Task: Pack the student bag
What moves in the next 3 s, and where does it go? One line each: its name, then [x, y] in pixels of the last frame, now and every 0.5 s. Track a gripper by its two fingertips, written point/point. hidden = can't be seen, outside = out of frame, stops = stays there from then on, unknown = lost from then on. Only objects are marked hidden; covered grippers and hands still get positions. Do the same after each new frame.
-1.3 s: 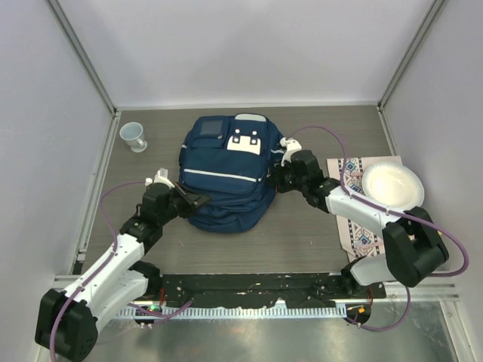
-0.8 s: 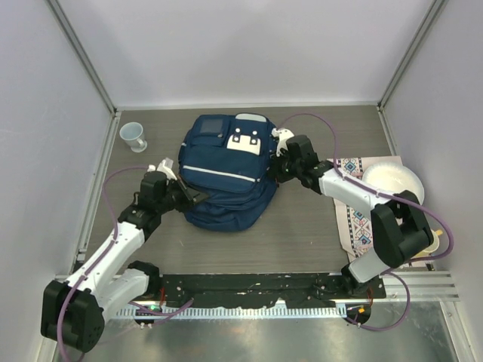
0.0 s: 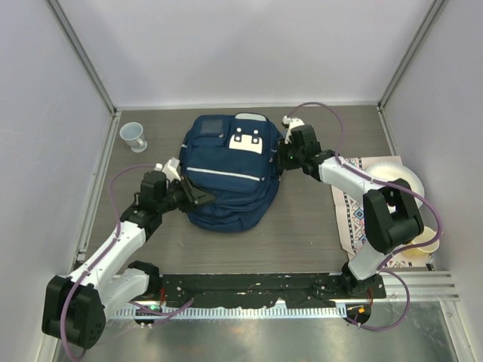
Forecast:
robot's left gripper: [212, 199]/[215, 197] [210, 195]/[228, 193] [175, 176]/[198, 169] [204, 183]/[221, 174] [187, 184]/[209, 176] [156, 188]/[180, 176] [148, 193]/[172, 181]
robot's right gripper: [277, 162]/[285, 161] [287, 138]/[303, 142] [268, 158]/[282, 164] [269, 164]/[282, 170] [285, 163]/[303, 169] [315, 154]/[340, 162] [316, 173]/[341, 176]

